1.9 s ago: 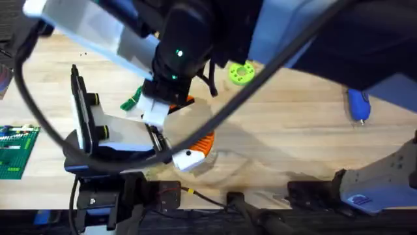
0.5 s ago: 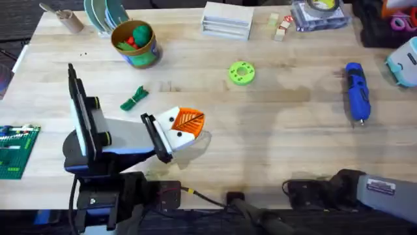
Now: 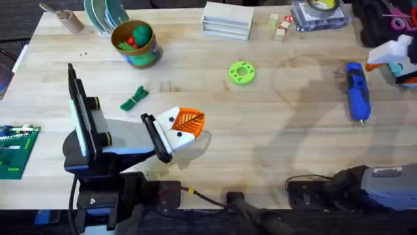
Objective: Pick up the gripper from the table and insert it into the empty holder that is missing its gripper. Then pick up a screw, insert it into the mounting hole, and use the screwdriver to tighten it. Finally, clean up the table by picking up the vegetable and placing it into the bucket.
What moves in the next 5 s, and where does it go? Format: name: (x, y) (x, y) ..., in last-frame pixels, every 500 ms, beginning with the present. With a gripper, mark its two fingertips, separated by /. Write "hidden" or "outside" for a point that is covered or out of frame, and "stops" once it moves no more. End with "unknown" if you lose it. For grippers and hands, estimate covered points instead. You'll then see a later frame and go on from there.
blue electric screwdriver: (358, 92) (358, 92) (358, 92) (358, 92) (358, 92) (357, 91) (369, 72) (375, 51) (373, 34) (309, 23) (245, 22)
right gripper: (366, 69)/(402, 83) (355, 70)/(393, 76) (344, 79)/(379, 82) (336, 84)/(370, 83) (339, 83)/(367, 83) (343, 81)/(364, 82) (359, 59)/(379, 61) (371, 31)/(389, 34) (375, 5)/(393, 8) (307, 1)/(323, 3) (238, 1)/(253, 0)

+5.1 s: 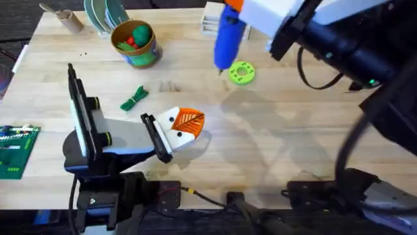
blue electric screwdriver: (232, 23) (185, 33) (164, 45) (156, 52) (155, 53) (155, 53) (154, 44) (188, 19) (268, 31) (281, 51) (280, 55)
right gripper: (225, 1)/(238, 0) (164, 11)/(186, 0) (141, 32)/(164, 10) (133, 46)/(155, 20) (132, 48)/(154, 23) (132, 50)/(154, 25) (131, 37)/(153, 11) (168, 7)/(189, 0) (255, 30)/(263, 15) (274, 56)/(279, 39) (271, 51)/(276, 30)

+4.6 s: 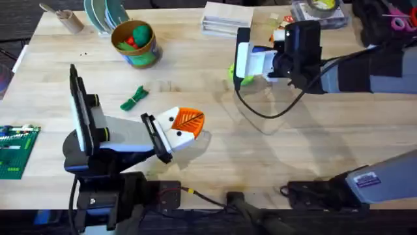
green toy vegetable bundle: (134, 99) (134, 99) (134, 99) (134, 99) (134, 99) (134, 99) (134, 99) (134, 99) (135, 99) (136, 99) (130, 89)
left gripper: (203, 114)/(204, 116) (199, 107)/(208, 122) (196, 101)/(212, 128) (193, 97)/(213, 129) (164, 87)/(193, 102) (144, 85)/(176, 92) (136, 86)/(166, 96) (129, 88)/(156, 100) (130, 93)/(152, 103) (133, 97)/(140, 100) (126, 85)/(134, 89)
right gripper: (274, 61)/(280, 44) (270, 48)/(275, 26) (266, 36)/(271, 8) (261, 29)/(267, 0) (258, 30)/(263, 1) (258, 32)/(263, 4) (257, 36)/(262, 9) (257, 40)/(261, 13) stops

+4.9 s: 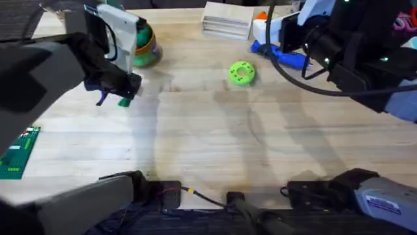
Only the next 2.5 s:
green toy vegetable bundle: (130, 93) (129, 73) (129, 54) (129, 39) stops
left gripper: (127, 90)/(134, 93) (122, 67)/(135, 70) (117, 43)/(137, 47) (108, 23)/(135, 27) (81, 15)/(114, 19) (55, 8)/(93, 11)
right gripper: (257, 40)/(261, 13) (257, 40)/(261, 13) (257, 40)/(261, 13) (257, 42)/(262, 15) (256, 50)/(268, 24) (255, 57)/(273, 34)

